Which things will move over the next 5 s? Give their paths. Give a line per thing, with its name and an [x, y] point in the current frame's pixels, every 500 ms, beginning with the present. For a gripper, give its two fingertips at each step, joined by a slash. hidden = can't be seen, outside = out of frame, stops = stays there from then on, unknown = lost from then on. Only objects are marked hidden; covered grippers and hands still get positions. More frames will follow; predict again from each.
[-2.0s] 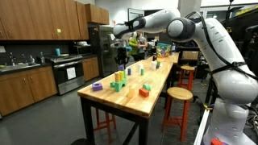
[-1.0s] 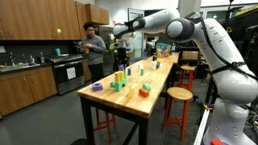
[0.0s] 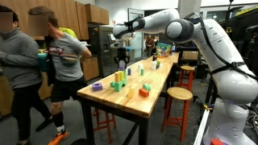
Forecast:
gripper: [119, 68]/[126, 68] [119, 68]/[126, 68] [119, 67]/[128, 67] [123, 56]/[132, 57] [129, 52]/[138, 53] [138, 52]/[144, 53] [138, 53]/[143, 54] [136, 54]/[139, 56] [136, 54]/[135, 56] stops

